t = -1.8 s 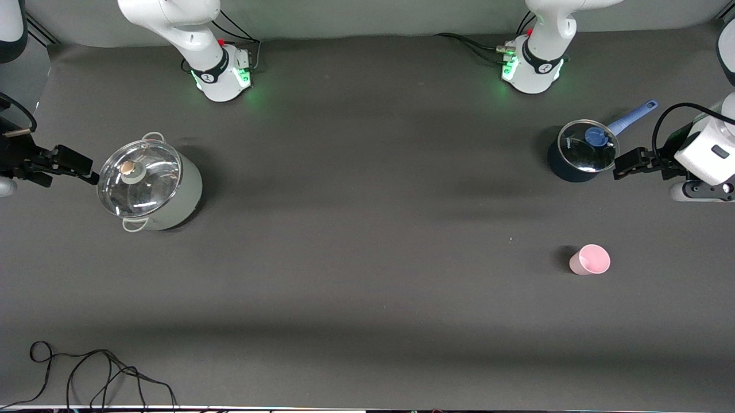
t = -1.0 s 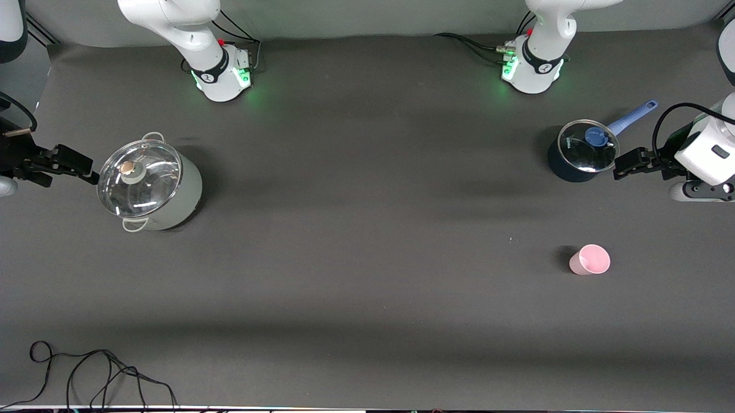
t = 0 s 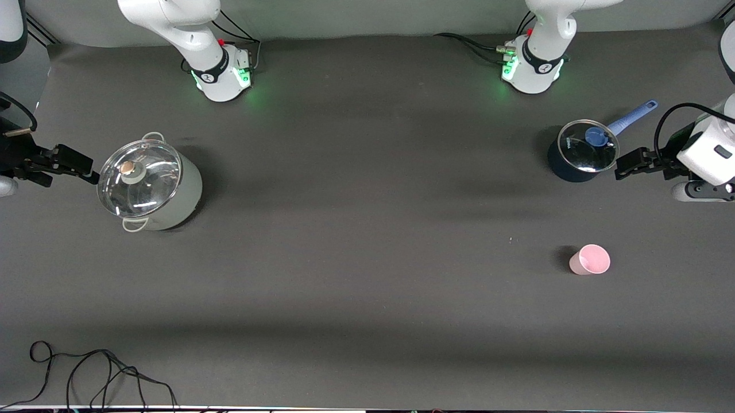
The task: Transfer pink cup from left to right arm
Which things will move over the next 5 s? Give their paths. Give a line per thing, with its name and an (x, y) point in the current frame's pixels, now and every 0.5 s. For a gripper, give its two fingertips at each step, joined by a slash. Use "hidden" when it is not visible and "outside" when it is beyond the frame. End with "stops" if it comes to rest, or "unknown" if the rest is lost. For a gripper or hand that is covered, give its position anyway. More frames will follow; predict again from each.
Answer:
robot's left gripper: (618, 176)/(663, 176) (624, 174)/(670, 175) (668, 175)/(715, 189) (691, 190)/(730, 218) (680, 209)/(703, 244) (647, 224)/(661, 258) (613, 235)/(625, 266) (584, 239)/(595, 269) (581, 244)/(593, 275) (574, 248)/(585, 279) (569, 255)/(577, 277)

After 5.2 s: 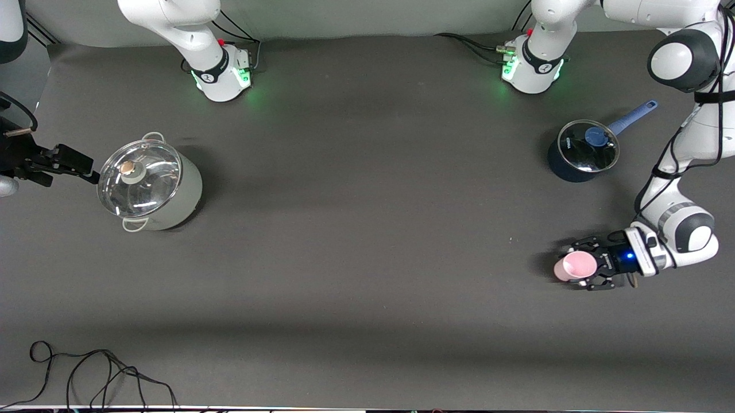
pink cup: (575, 266) (532, 290) (482, 329) (425, 307) (369, 285) (317, 264) (299, 244) (281, 225) stops
robot's left gripper: (561, 258)/(569, 281) (517, 280)/(524, 306) (461, 319)/(473, 347) (403, 325)/(420, 353) (336, 294)/(359, 321) (295, 259)/(318, 285) (270, 232)/(292, 257) (264, 225)/(286, 250) stops
robot's right gripper: (53, 182)/(96, 180) (53, 182)/(96, 180) (52, 182)/(96, 180) (51, 164)/(89, 176) (79, 143)/(98, 175) (82, 139)/(101, 172) (116, 137)/(139, 169) (158, 149)/(183, 183) (210, 155)/(241, 185) (231, 170)/(262, 199) (241, 189)/(271, 218)

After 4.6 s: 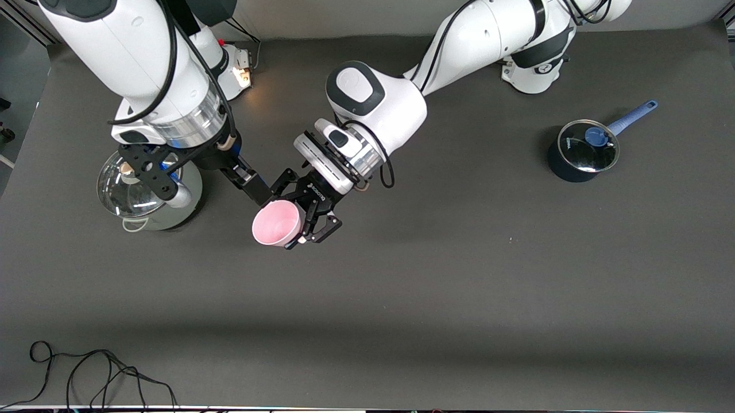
pink cup: (279, 224) (279, 224) (279, 224) (278, 224) (277, 225) (226, 245) (154, 274) (76, 272) (74, 262) (116, 274) (138, 280)
robot's left gripper: (262, 224)/(284, 249) (262, 224)/(284, 249) (262, 224)/(284, 249) (261, 223)/(283, 248) (262, 223)/(283, 248) (266, 223)/(298, 257) (304, 262)/(335, 298) (359, 277)/(382, 315) (472, 271)/(485, 313) (563, 252)/(572, 289) (629, 253)/(649, 290)
robot's right gripper: (234, 174)/(264, 203) (243, 192)/(273, 221) (247, 199)/(275, 226) (263, 213)/(267, 218) (265, 215)/(266, 216) (252, 229)/(253, 230) (161, 266)/(162, 267) (58, 265)/(60, 266) (34, 248)/(36, 248) (100, 276)/(101, 276) (124, 282)/(126, 282)

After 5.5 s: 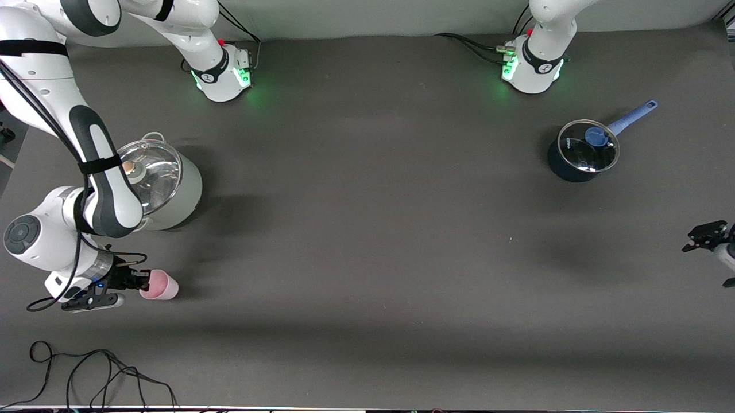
robot's left gripper: (685, 251)/(723, 284) (693, 238)/outside (669, 193)/(720, 206) (648, 161)/(699, 171) (650, 159)/(701, 168) (656, 159)/(707, 170) (653, 167)/(704, 174) (620, 174)/(669, 177) (624, 176)/(675, 179) stops
robot's right gripper: (144, 288)/(145, 288) (147, 288)/(148, 288) (148, 287)/(152, 287) (143, 288)/(156, 287) (131, 281)/(161, 278) (90, 260)/(125, 255) (35, 228)/(80, 223) (30, 187)/(75, 184) (54, 186)/(98, 185) stops

